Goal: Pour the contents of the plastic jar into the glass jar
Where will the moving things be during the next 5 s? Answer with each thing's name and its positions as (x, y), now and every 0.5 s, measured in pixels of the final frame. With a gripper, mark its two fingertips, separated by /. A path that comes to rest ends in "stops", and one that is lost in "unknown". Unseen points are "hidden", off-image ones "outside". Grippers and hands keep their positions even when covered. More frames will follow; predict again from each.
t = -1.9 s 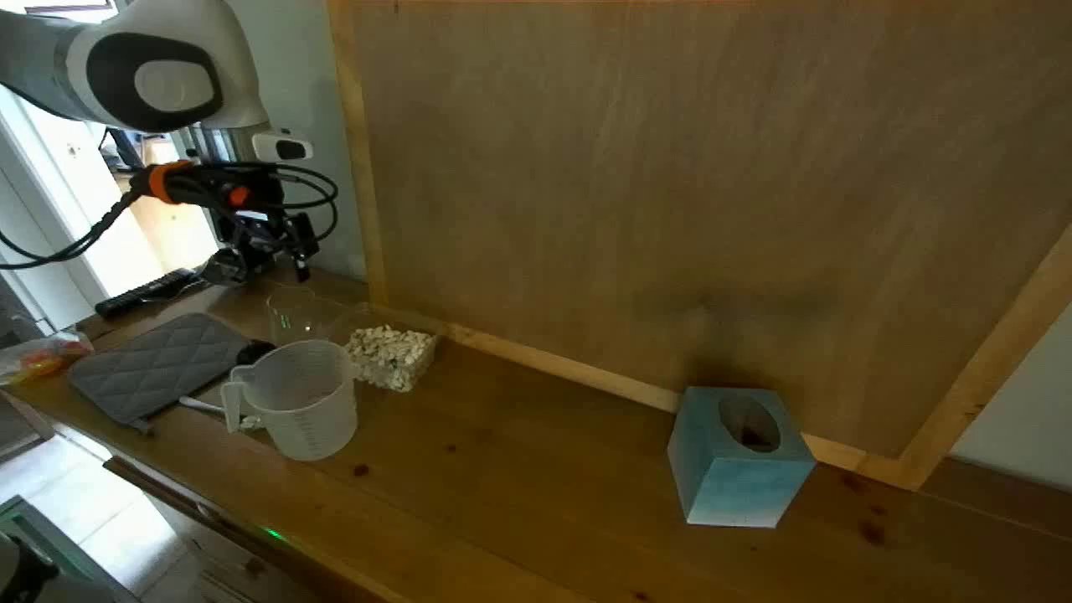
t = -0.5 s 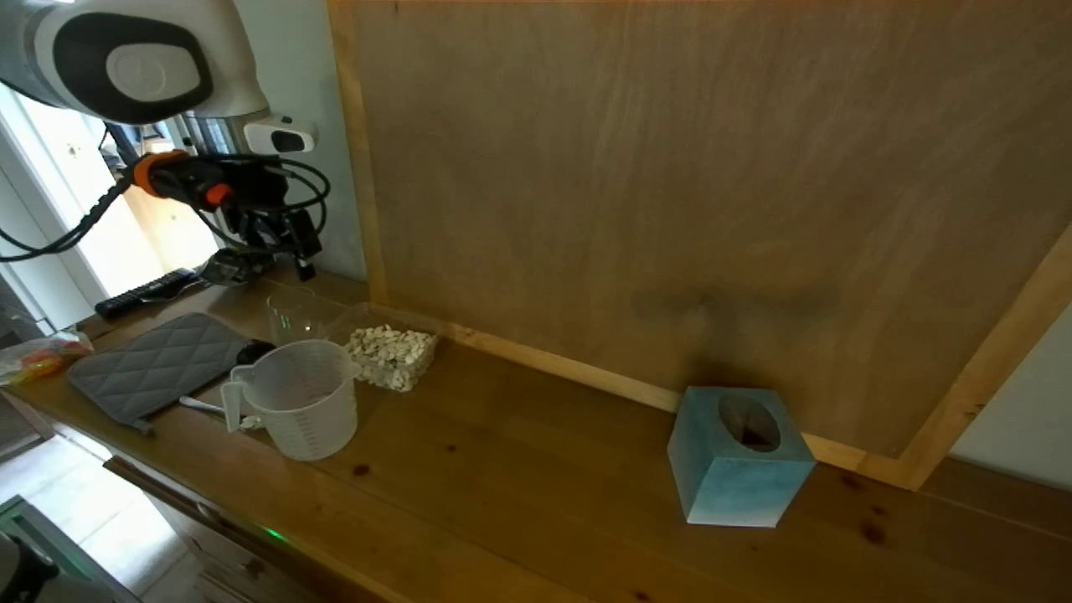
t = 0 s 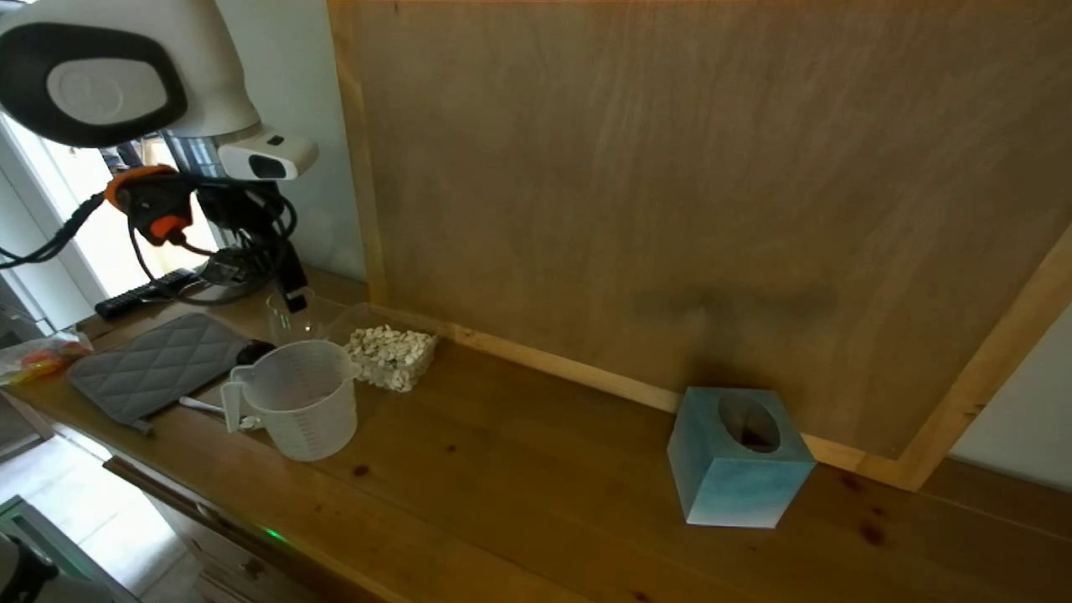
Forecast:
gripper: (299, 308)/(272, 281) (298, 320)/(273, 290) (298, 320)/(273, 290) (308, 337)/(290, 300) (310, 363)/(299, 317) (310, 363)/(299, 317) (307, 387)/(302, 336) (316, 423)/(306, 376) (338, 444)/(321, 399) (338, 446)/(317, 402) (335, 437)/(322, 411)

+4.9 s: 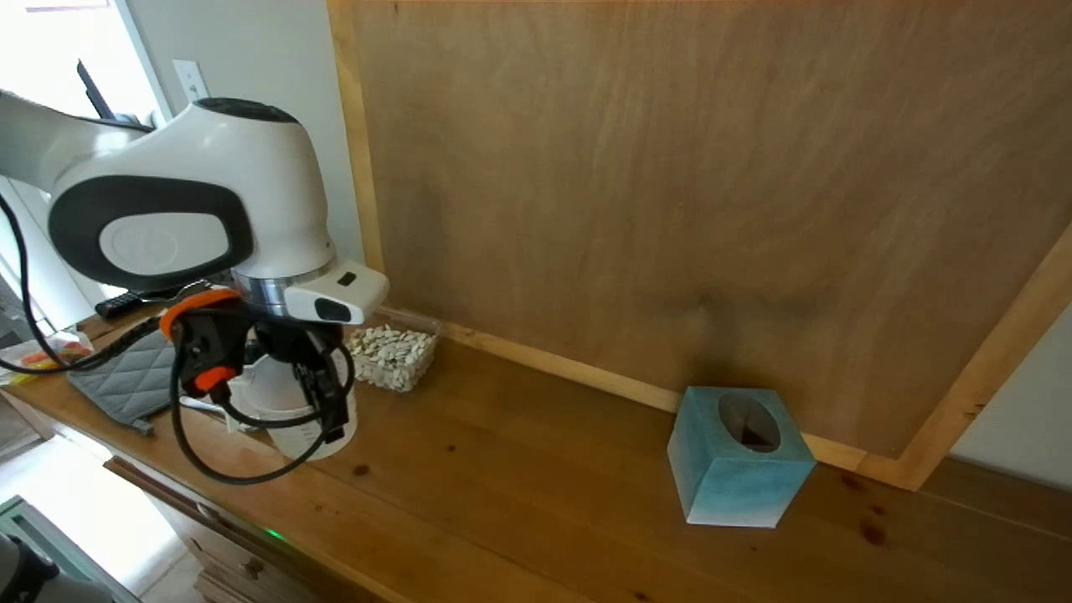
translucent plastic measuring jug: (301, 399) (307, 400) (310, 402) (310, 408) (310, 414) (324, 412) (329, 408) (332, 403) (335, 399) (322, 384) (311, 373)
gripper: (335, 438)/(321, 409) (330, 427)/(327, 422) (331, 422)/(330, 419) (330, 420)/(329, 418) (341, 419)/(338, 418) (361, 409)/(359, 408) (371, 402)/(368, 401) (371, 402)/(367, 401) (375, 384)/(371, 383) (372, 367)/(369, 367) (358, 332)/(354, 333)

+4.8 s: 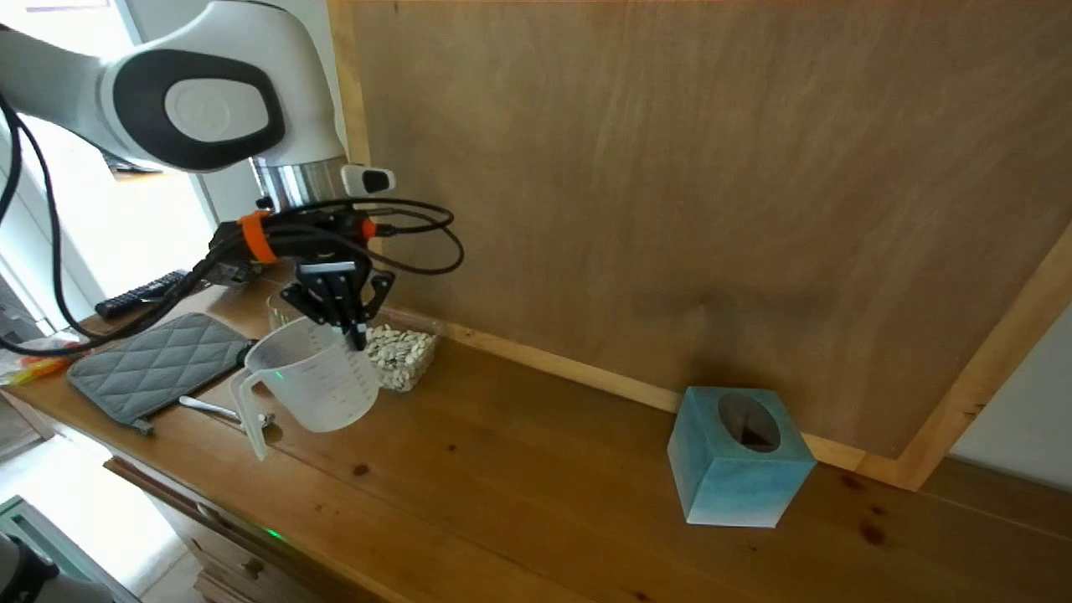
translucent plastic measuring jug: (315, 375) (305, 369) (295, 363) (295, 353) (295, 342) (294, 333) (290, 330) (285, 326) (284, 320) (285, 310) (286, 301)
gripper: (362, 347)/(358, 348) (361, 324)/(357, 325) (344, 326)/(340, 327) (325, 319)/(321, 321) (329, 296)/(325, 297) (335, 290)/(332, 291) (334, 286)/(331, 287) (321, 289)/(318, 290) (320, 284)/(317, 285) (319, 277)/(316, 278) (321, 269)/(318, 269)

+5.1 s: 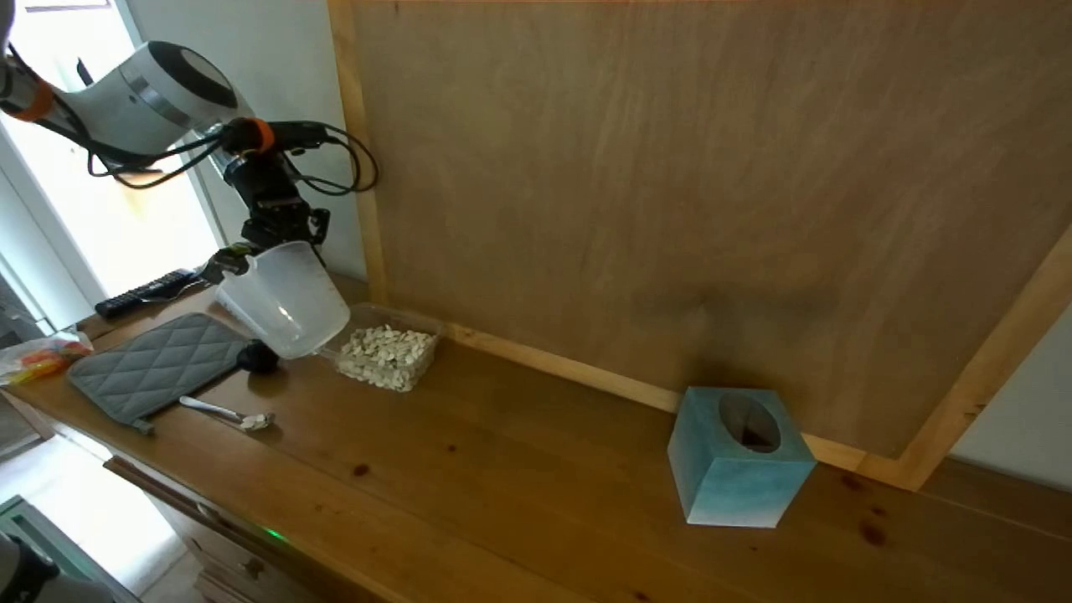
translucent plastic measuring jug: (286, 300) (286, 300) (299, 301) (314, 303) (330, 305) (321, 304) (310, 303) (306, 303) (298, 295) (291, 285) (296, 281)
gripper: (321, 268)/(318, 269) (321, 268)/(318, 269) (323, 269)/(320, 270) (320, 267)/(318, 268) (331, 262)/(315, 267) (332, 261)/(314, 267) (325, 264)/(321, 265) (325, 265)/(324, 266) (314, 260)/(312, 261) (308, 248)/(306, 249) (311, 249)/(309, 249)

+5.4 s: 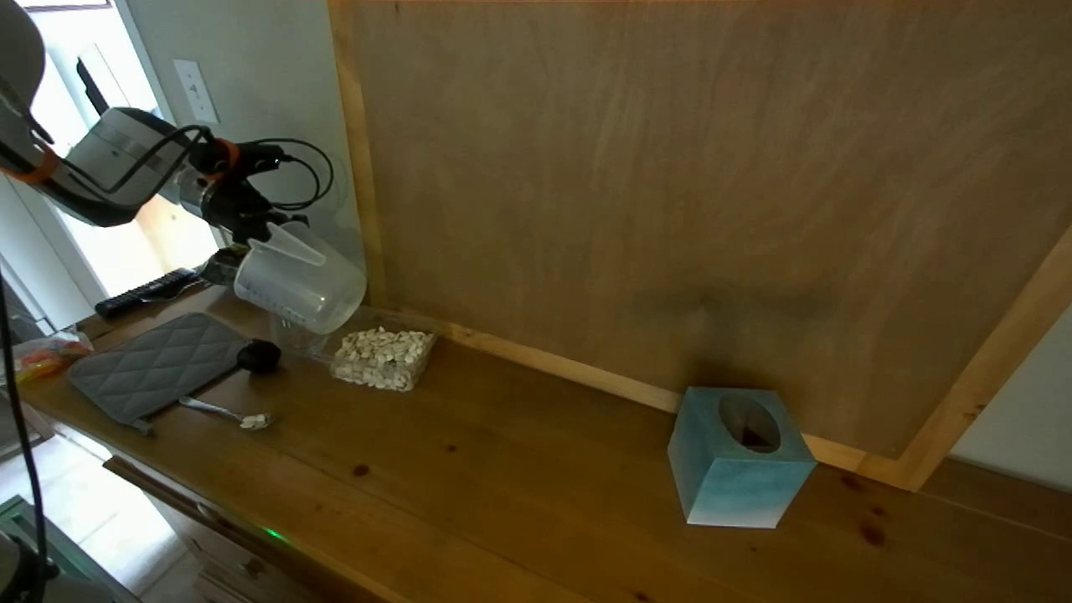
translucent plastic measuring jug: (301, 280) (305, 282) (308, 283) (310, 284) (313, 283) (317, 283) (320, 283) (323, 282) (325, 280) stops

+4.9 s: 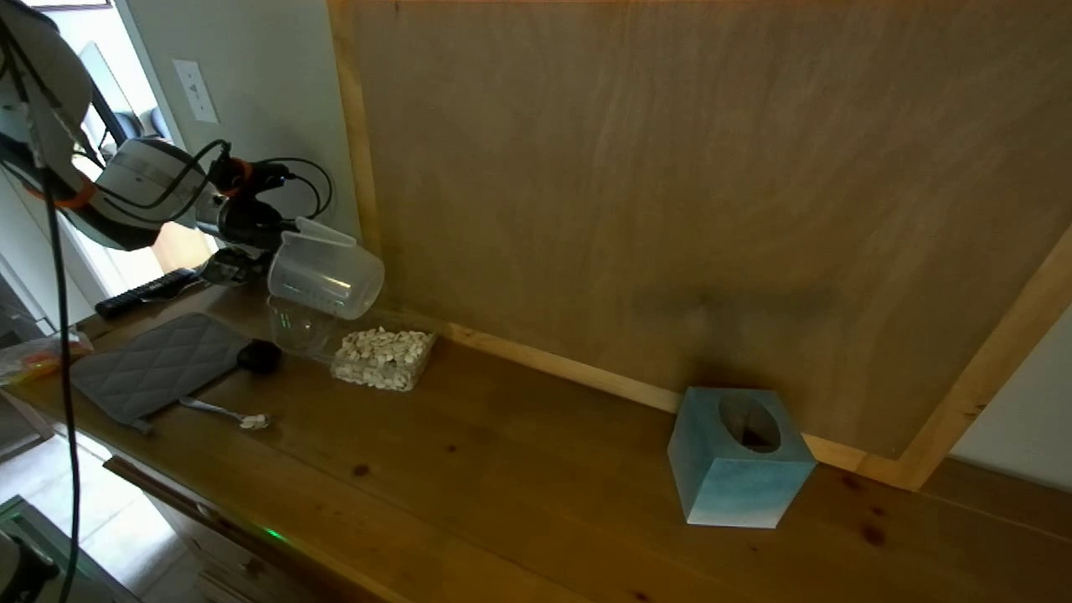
translucent plastic measuring jug: (325, 273) (327, 271) (327, 270) (328, 268) (323, 272) (318, 277) (314, 276) (309, 281) (308, 283) (303, 283) (291, 308)

